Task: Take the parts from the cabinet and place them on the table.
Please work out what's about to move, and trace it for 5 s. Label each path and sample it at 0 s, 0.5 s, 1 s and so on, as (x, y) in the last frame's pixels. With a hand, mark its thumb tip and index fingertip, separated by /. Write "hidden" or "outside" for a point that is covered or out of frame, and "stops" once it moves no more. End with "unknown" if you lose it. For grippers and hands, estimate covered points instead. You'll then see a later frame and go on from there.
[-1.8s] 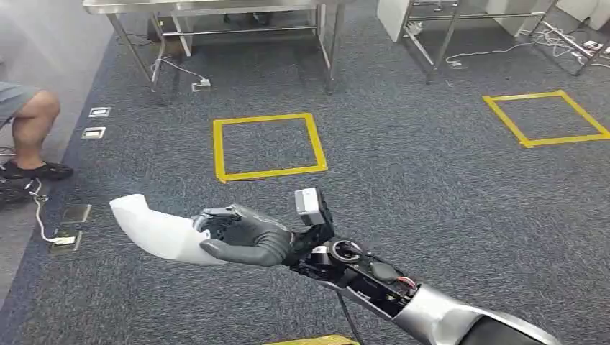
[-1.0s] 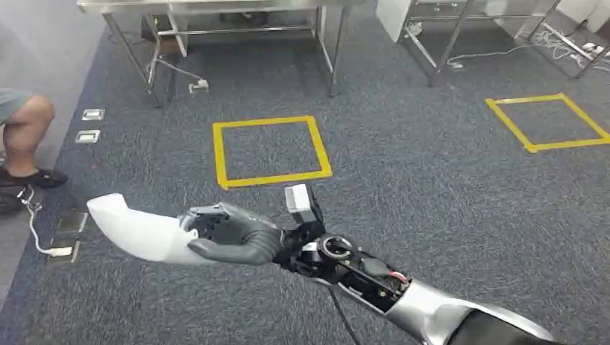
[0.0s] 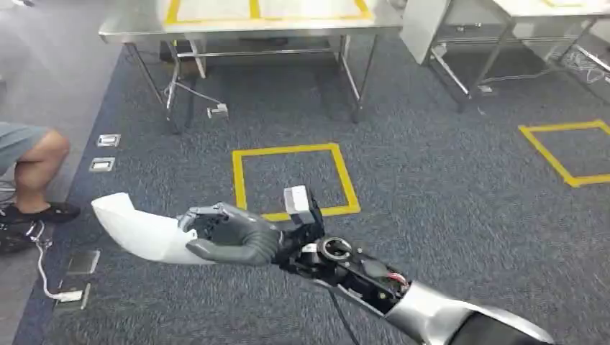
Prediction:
white curved plastic part: (147, 233) (167, 228) (163, 229) (159, 230) (164, 229) (169, 229) (175, 231) (171, 229) (178, 224) (175, 227) (174, 228)
five-fingered robot hand: (186, 245)/(180, 227) (204, 240)/(198, 224) (199, 241)/(194, 224) (194, 241)/(190, 224) (199, 240)/(194, 223) (203, 239)/(198, 222) stops

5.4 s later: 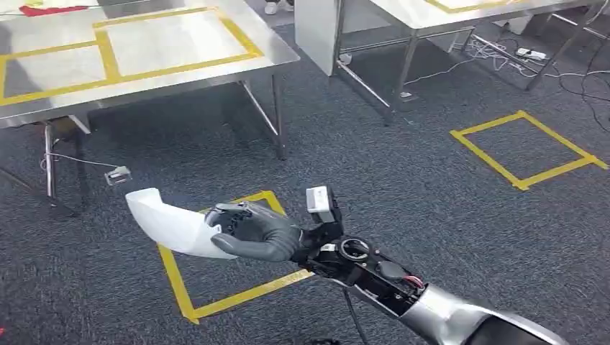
white curved plastic part: (178, 227) (169, 232) (173, 230) (172, 230) (168, 230) (165, 230) (165, 233) (156, 237) (156, 238) (148, 240) (148, 237)
five-fingered robot hand: (211, 238)/(207, 222) (201, 245)/(195, 228) (207, 244)/(202, 226) (207, 244)/(201, 227) (203, 245)/(197, 228) (200, 247)/(193, 230) (200, 250)/(193, 233) (193, 254)/(185, 238) (194, 255)/(186, 240) (186, 256)/(178, 241) (185, 255)/(177, 240)

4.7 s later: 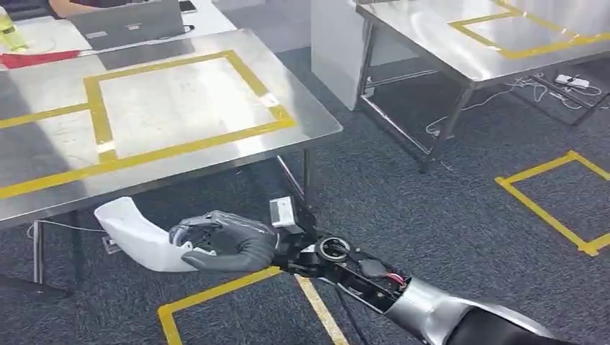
white curved plastic part: (144, 240) (147, 237) (144, 239) (142, 241) (145, 239) (148, 238) (150, 235) (152, 231) (153, 226) (151, 209) (136, 191)
five-fingered robot hand: (181, 256)/(173, 241) (183, 255)/(176, 241) (181, 258)/(174, 243) (183, 260)/(175, 245) (184, 259)/(177, 244) (186, 257)/(178, 243) (185, 256)/(177, 242) (179, 254)/(172, 240) (173, 252)/(166, 239) (154, 241)/(147, 228) (118, 229)/(109, 216)

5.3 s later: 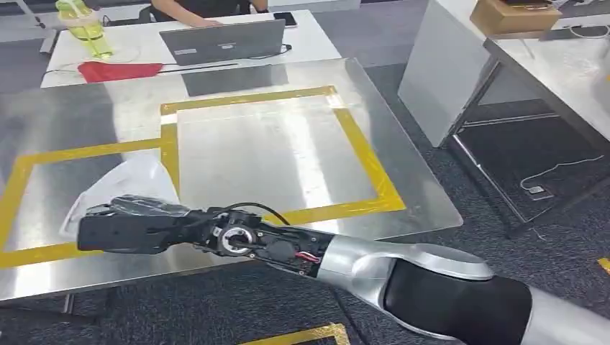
white curved plastic part: (122, 198) (145, 193) (103, 232) (94, 210) (101, 209) (100, 208) (96, 208) (85, 211) (157, 166) (198, 151) (225, 153)
five-fingered robot hand: (97, 234)/(88, 219) (116, 247)/(107, 235) (85, 258)/(78, 247) (82, 234)/(73, 222) (90, 233)/(82, 222) (89, 232)/(81, 220) (85, 232)/(77, 221) (74, 236)/(66, 225) (126, 208)/(116, 196) (164, 193)/(156, 180) (192, 194)/(186, 178)

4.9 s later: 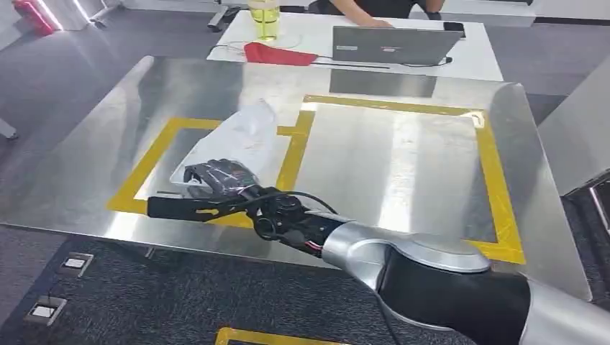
white curved plastic part: (229, 151) (212, 164) (208, 168) (210, 165) (208, 168) (205, 174) (179, 182) (169, 185) (138, 188) (104, 185) (79, 181)
five-fingered robot hand: (191, 192)/(186, 178) (195, 202)/(185, 175) (200, 206)/(186, 172) (174, 193)/(165, 160) (189, 183)/(166, 145) (244, 179)/(195, 131) (264, 193)/(194, 133) (280, 203)/(201, 138) (282, 207)/(199, 140) (285, 209)/(200, 140) (291, 210)/(207, 140)

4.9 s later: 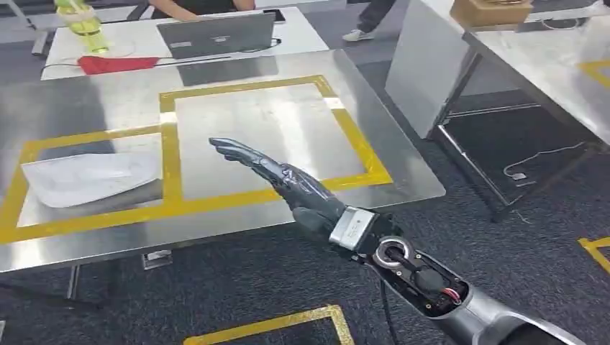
white curved plastic part: (89, 178) (38, 193) (31, 194) (7, 209) (6, 212) hidden hidden hidden hidden hidden hidden
five-fingered robot hand: (294, 210)/(209, 139) (282, 212)/(198, 141) (300, 212)/(219, 139) (303, 210)/(225, 138) (307, 210)/(228, 140) (300, 212)/(225, 145) (307, 213)/(234, 147) (301, 213)/(230, 149) (337, 194)/(293, 148) (384, 172)/(374, 147) (405, 199)/(400, 184)

